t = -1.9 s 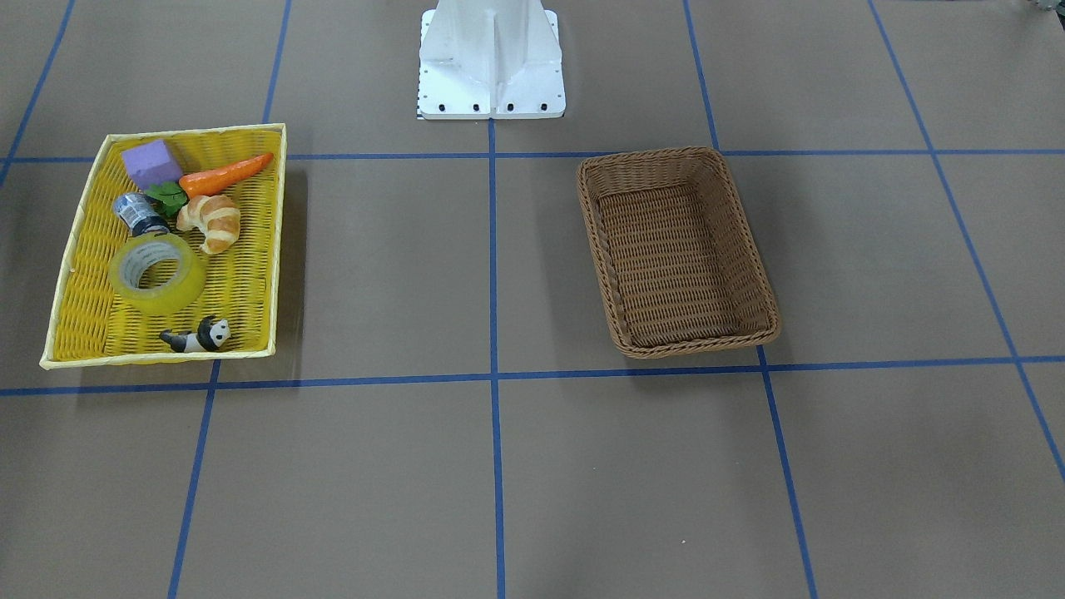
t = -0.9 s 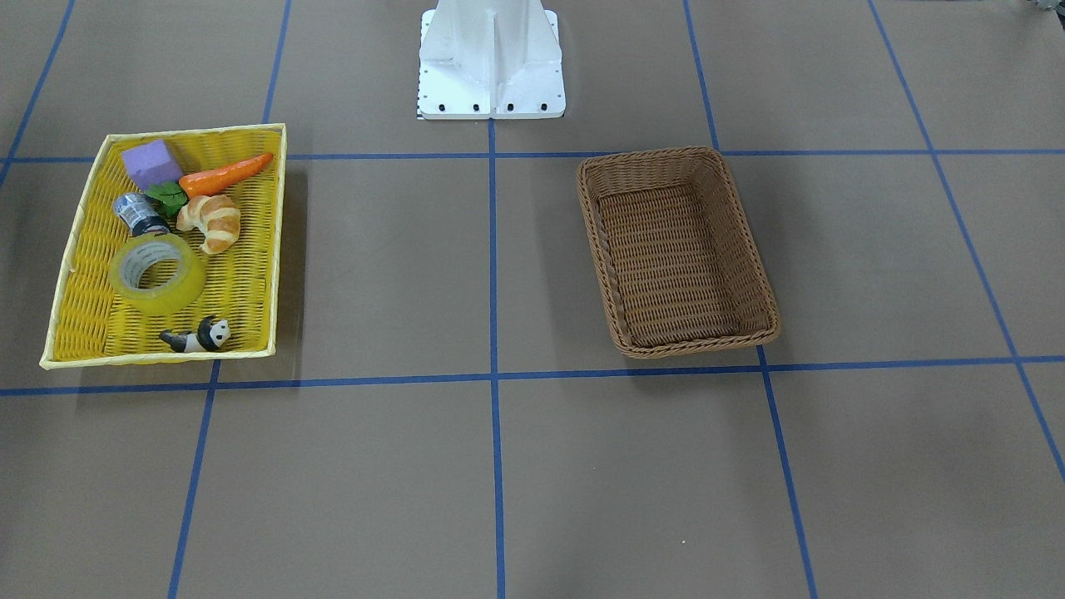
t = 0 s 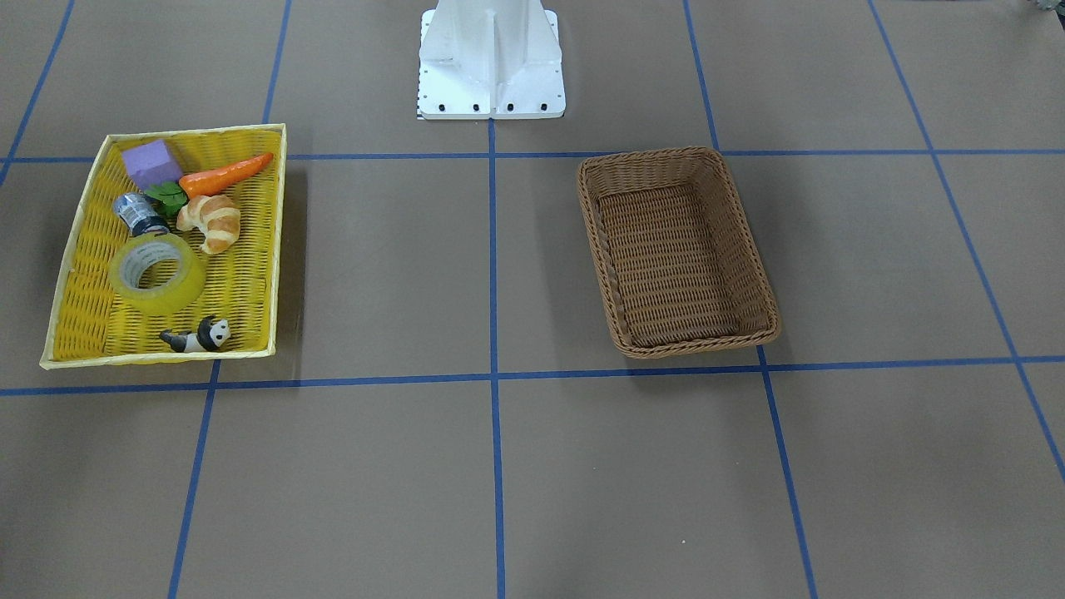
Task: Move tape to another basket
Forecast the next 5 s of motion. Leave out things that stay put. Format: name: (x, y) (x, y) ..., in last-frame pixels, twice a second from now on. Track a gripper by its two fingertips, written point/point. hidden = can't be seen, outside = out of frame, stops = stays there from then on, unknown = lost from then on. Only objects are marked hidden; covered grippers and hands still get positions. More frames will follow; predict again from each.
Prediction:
yellow tape roll: (158, 273) (158, 273) (158, 273) (156, 275) (154, 277) (152, 279) (168, 266) (189, 250) (228, 229) (332, 188) (436, 146)
robot's left gripper: outside outside outside outside outside outside outside outside outside outside/(1057, 314) (991, 320)/(947, 308)
robot's right gripper: outside (59, 291)/outside (118, 274)/(65, 319) (140, 272)/(91, 315) (143, 277)/(98, 316) (130, 296)/(116, 308) (132, 288)/(121, 299) (130, 272)/(117, 283) (198, 259)/(183, 271) (301, 234)/(287, 246) (423, 178)/(412, 190)

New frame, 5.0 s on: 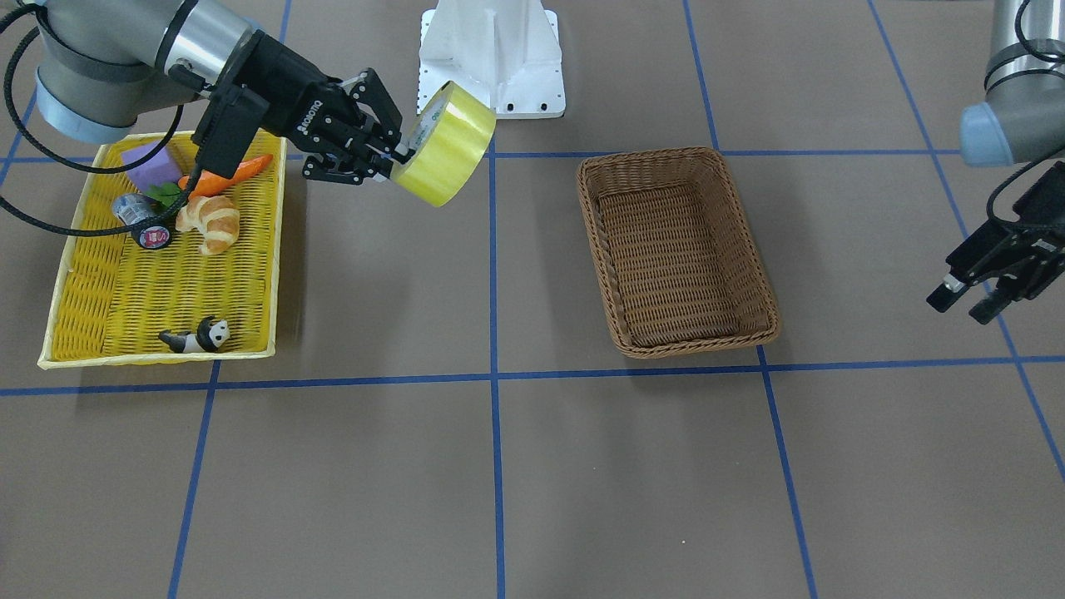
yellow tape roll: (444, 143) (473, 105) (496, 72) (503, 57) (510, 42) (516, 32) (521, 29) (528, 28) (536, 27) (546, 27) (575, 50)
robot's left gripper: (980, 319)/(938, 307) (797, 262)/(779, 255) (717, 186)/(708, 159) (648, 113)/(657, 59) (591, 73)/(605, 13) (568, 68)/(580, 14) (546, 52)/outside (535, 42)/outside (535, 9)/outside (542, 5)/outside (580, 36)/(583, 22)
robot's right gripper: (427, 174)/(417, 186) (468, 131)/(459, 142) (482, 99)/(474, 111) (488, 89)/(480, 101) (499, 68)/(491, 82) (506, 56)/(499, 70) (511, 54)/(504, 68) (513, 53)/(506, 66) (521, 40)/(500, 79) (516, 24)/(486, 84) (449, 67)/(419, 125)

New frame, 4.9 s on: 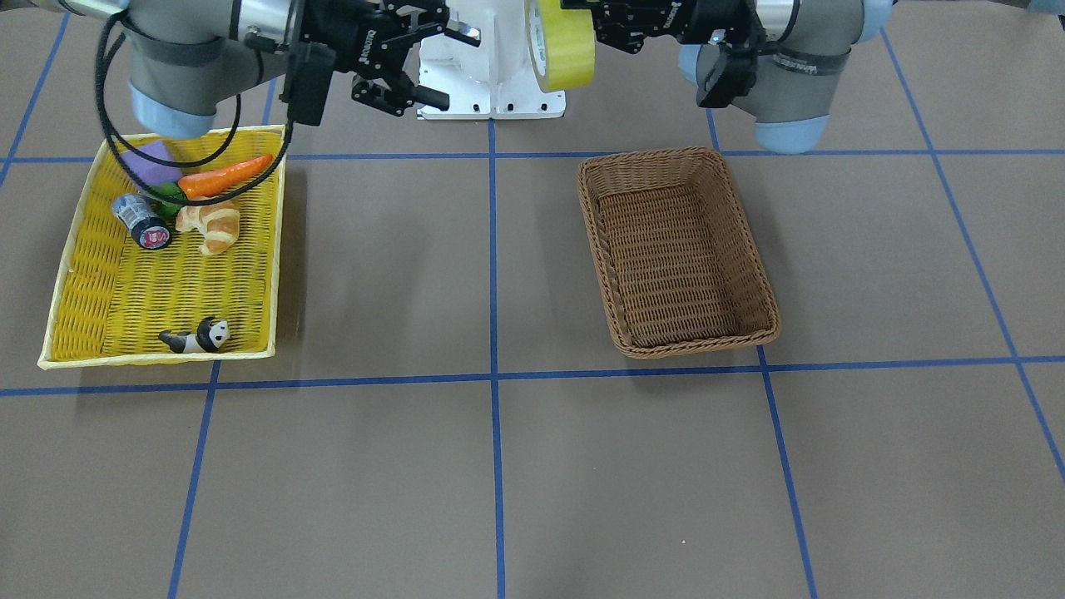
yellow tape roll: (562, 37) (624, 102) (686, 168) (741, 227) (742, 230) (729, 234) (696, 239) (663, 245) (647, 247) stops
robot's left gripper: (564, 21)/(567, 7) (646, 131)/(644, 120) (710, 201)/(703, 195) (724, 222)/(715, 217) (727, 228)/(716, 225) (697, 218)/(685, 216) (649, 208)/(636, 208) (657, 224)/(632, 226) (703, 230)/(645, 234) (873, 233)/(802, 236) outside/(1016, 238)
robot's right gripper: (472, 51)/(443, 110) (311, 180)/(275, 228) (129, 294)/(73, 335) (24, 361)/outside outside outside outside outside outside outside outside

